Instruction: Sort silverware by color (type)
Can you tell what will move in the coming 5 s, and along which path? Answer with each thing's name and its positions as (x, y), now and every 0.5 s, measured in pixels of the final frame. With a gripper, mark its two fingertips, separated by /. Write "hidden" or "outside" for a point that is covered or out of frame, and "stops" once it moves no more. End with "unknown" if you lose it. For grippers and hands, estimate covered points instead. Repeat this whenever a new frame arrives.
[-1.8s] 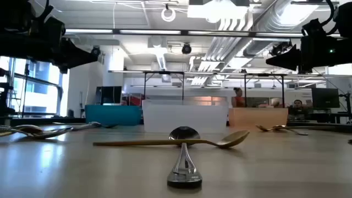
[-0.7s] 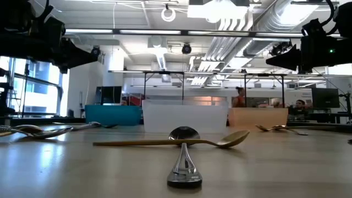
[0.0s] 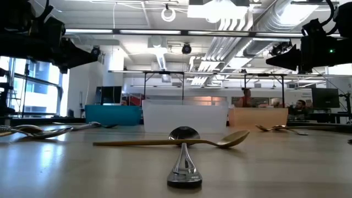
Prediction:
gold spoon: (293, 128) (293, 128) (293, 128) (293, 128) (293, 128) (293, 128) (293, 128) (277, 115) (221, 75) hidden hidden
robot's left gripper: (98, 59)/(98, 59) (98, 55)/(98, 55) (98, 51)/(98, 51) (98, 53)/(98, 53) (99, 59)/(99, 59) (100, 61)/(100, 61) (100, 61)/(100, 61) (99, 63)/(99, 63) (99, 61)/(99, 61) stops
robot's right gripper: (267, 63)/(267, 63) (267, 63)/(267, 63) (267, 55)/(267, 55) (267, 33)/(267, 34) (258, 85)/(258, 86) (274, 119)/(274, 118) (279, 134)/(278, 134) (264, 119)/(264, 119) (205, 66)/(205, 66) (176, 89)/(176, 89) (176, 118)/(176, 118)

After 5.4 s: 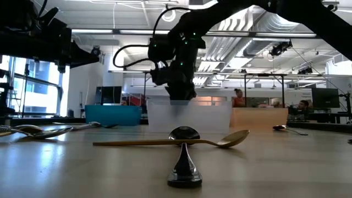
silver fork: (87, 124) (87, 124) (87, 124) (87, 124) (87, 124) (88, 124) (98, 111) (114, 90) hidden hidden hidden
robot's left gripper: (99, 60)/(99, 60) (102, 66)/(102, 66) (110, 69)/(110, 69) (109, 94)/(109, 94) (104, 117)/(104, 117) (97, 130)/(96, 130) (107, 116)/(107, 116) (121, 86)/(121, 86) (121, 106)/(121, 106) (118, 119)/(118, 119) (123, 104)/(125, 104)
robot's right gripper: (175, 116)/(177, 117) (176, 89)/(176, 89) (195, 68)/(195, 68) (225, 63)/(225, 63) (228, 60)/(228, 60) (228, 60)/(228, 60) (228, 60)/(228, 60) (228, 60)/(228, 60) (228, 60)/(228, 60) (228, 60)/(228, 60) (229, 65)/(229, 65)

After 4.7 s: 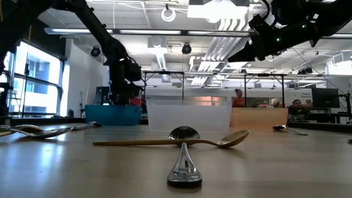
silver spoon: (23, 132) (23, 132) (23, 132) (23, 132) (23, 132) (23, 132) (34, 124) (90, 81) (145, 51) (177, 46) (185, 46)
robot's left gripper: (118, 118)/(119, 118) (130, 94)/(131, 94) (128, 78)/(128, 78) (90, 73)/(90, 73) outside outside outside (34, 84)/(33, 82) (157, 61)/(158, 59) (180, 60)/(180, 58) (190, 60)/(190, 58)
robot's right gripper: (228, 60)/(228, 60) (226, 67)/(226, 67) (223, 64)/(223, 64) (223, 64)/(223, 64) (223, 64)/(223, 64) (223, 64)/(223, 64) (223, 64)/(223, 64) (223, 64)/(223, 64) (223, 63)/(223, 63) (207, 49)/(207, 50) (186, 38)/(187, 47)

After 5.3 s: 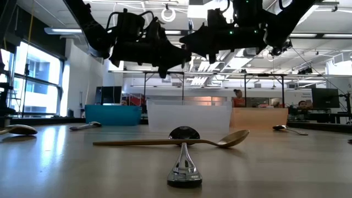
silver spoon: (187, 43) (209, 55) (236, 72) (256, 94) hidden hidden hidden hidden hidden hidden hidden
robot's left gripper: (191, 58)/(191, 56) (191, 62)/(191, 54) (188, 67)/(188, 60) (187, 67)/(187, 61) (187, 67)/(187, 61) (187, 67)/(187, 61) (187, 66)/(187, 62) (194, 58)/(193, 56) (202, 44)/(201, 42) (204, 24)/(203, 22) (205, 23)/(205, 21)
robot's right gripper: (180, 42)/(181, 46) (186, 42)/(186, 43) (234, 76)/(234, 76) (256, 105)/(256, 105) (259, 115)/(259, 114) (259, 110)/(260, 108) (234, 88)/(235, 88) (250, 94)/(250, 94) (279, 98)/(278, 101) outside/(347, 118) outside

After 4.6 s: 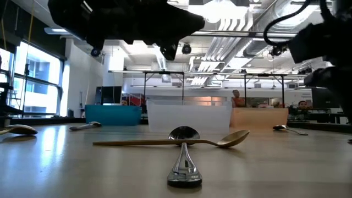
silver fork: (350, 141) hidden hidden (290, 64) (218, 49) (201, 44) (202, 37) (200, 28) (198, 25) (196, 27) (186, 39)
robot's left gripper: (204, 22)/(203, 20) (206, 25)/(205, 23) (206, 29)/(206, 27) (194, 28)/(195, 27) (163, 34)/(163, 32) (174, 33)/(174, 27) (190, 38)/(189, 29) (197, 34)/(197, 24) (205, 24)/(204, 18) (205, 27)/(205, 26) (195, 41)/(195, 41)
robot's right gripper: outside outside outside (294, 68)/(294, 68) (202, 46)/(202, 46) (198, 34)/(198, 34) (201, 30)/(201, 30) (199, 17)/(199, 18) (198, 15)/(198, 15) (198, 15)/(198, 16) (199, 23)/(201, 28)

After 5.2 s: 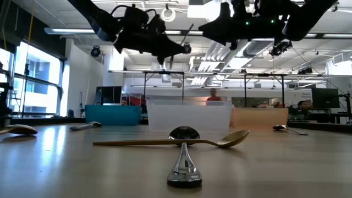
silver fork: (180, 46) (135, 75) (119, 92) (110, 100) (106, 105) hidden hidden hidden hidden hidden hidden
robot's left gripper: (184, 51)/(184, 51) (139, 81)/(139, 81) (130, 97)/(130, 97) (117, 104)/(117, 104) (111, 111)/(111, 111) (116, 105)/(117, 105) (134, 79)/(134, 78) stops
robot's right gripper: (199, 29)/(202, 34) (202, 47)/(202, 47) (202, 48)/(202, 48) (202, 48)/(202, 48) (202, 49)/(202, 49) (202, 58)/(205, 60) (197, 88)/(202, 89) (197, 123)/(200, 123) (198, 127)/(198, 127) (209, 97)/(209, 97) (253, 92)/(254, 92)

